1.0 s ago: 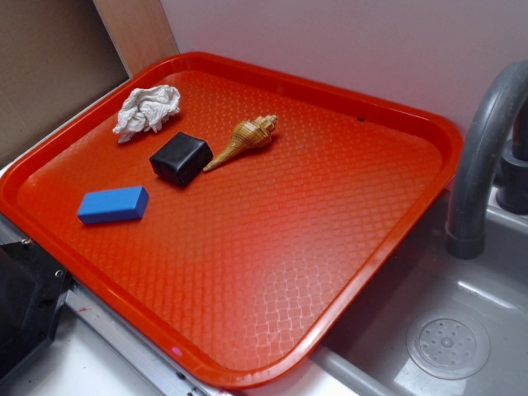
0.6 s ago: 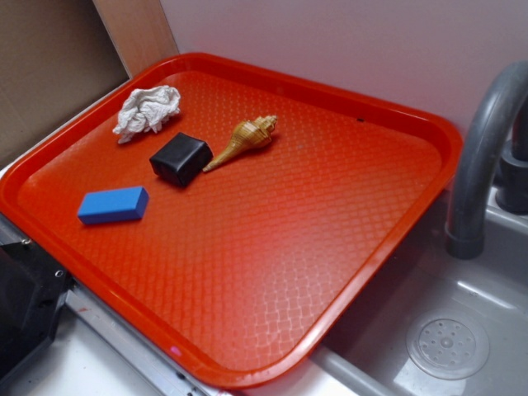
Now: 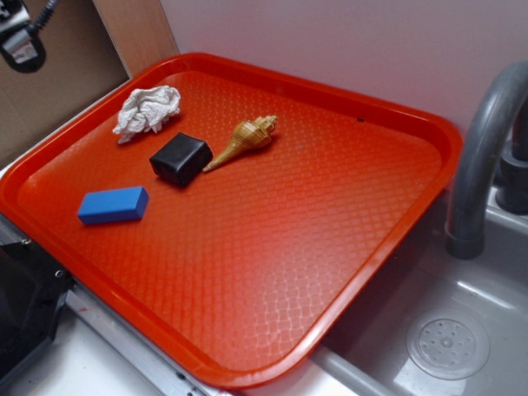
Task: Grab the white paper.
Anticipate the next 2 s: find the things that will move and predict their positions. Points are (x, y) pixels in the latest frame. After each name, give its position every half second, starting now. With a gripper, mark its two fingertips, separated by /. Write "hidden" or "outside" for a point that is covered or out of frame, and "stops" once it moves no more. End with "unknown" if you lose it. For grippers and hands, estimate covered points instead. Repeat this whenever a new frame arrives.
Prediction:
crumpled white paper: (148, 111) (148, 111) (148, 111) (150, 108) (141, 97)
robot's right gripper: (18, 11)/(38, 42) (56, 28)/(74, 59) (109, 70)/(123, 95) (138, 98)/(151, 124) (146, 105)/(152, 120)

